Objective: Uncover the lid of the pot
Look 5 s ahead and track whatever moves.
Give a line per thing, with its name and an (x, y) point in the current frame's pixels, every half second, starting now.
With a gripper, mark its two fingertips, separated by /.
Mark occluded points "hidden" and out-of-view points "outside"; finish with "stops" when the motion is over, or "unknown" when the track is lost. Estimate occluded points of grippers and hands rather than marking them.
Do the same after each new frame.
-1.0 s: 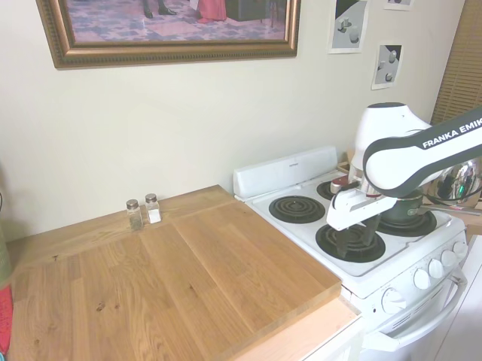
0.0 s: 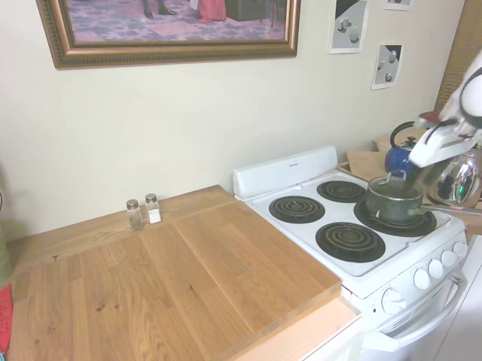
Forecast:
glass pot lid: (395, 187) (395, 187) (395, 187) (395, 187) (394, 187) (393, 185) (391, 175) (350, 186) (297, 208) (258, 228) (253, 239)
robot gripper: (406, 190)/(427, 184) (404, 187)/(418, 179) (402, 184)/(410, 174) (400, 181)/(401, 169) (397, 180)/(398, 173) (393, 176)/(395, 173) (391, 167)/(392, 164) (347, 177)/(349, 174) (294, 199)/(296, 196) (257, 220)/(260, 218) (258, 232)/(261, 230)

